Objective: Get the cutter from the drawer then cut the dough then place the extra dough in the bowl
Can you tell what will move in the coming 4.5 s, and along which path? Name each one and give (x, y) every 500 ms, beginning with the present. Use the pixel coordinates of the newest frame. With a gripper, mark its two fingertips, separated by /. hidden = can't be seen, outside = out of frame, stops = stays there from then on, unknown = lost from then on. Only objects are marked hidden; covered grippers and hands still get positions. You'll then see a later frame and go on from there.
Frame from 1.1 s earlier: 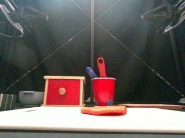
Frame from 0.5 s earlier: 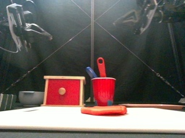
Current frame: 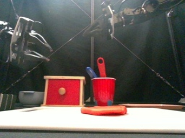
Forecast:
red drawer with wooden knob: (63, 92) (63, 92) (63, 92) (63, 92) (63, 92) (63, 92) (60, 92) (58, 91) stops
robot's left gripper: (47, 60)/(50, 46) (47, 75)/(56, 62) (49, 86)/(60, 74) (52, 91)/(64, 81) (55, 92)/(65, 83) (54, 92)/(64, 84) (50, 91)/(61, 83) (46, 90)/(58, 81) (48, 91)/(60, 81) (46, 90)/(59, 80)
robot's right gripper: (87, 32)/(87, 33) (74, 57)/(74, 57) (67, 71)/(67, 71) (68, 74)/(68, 74) stops

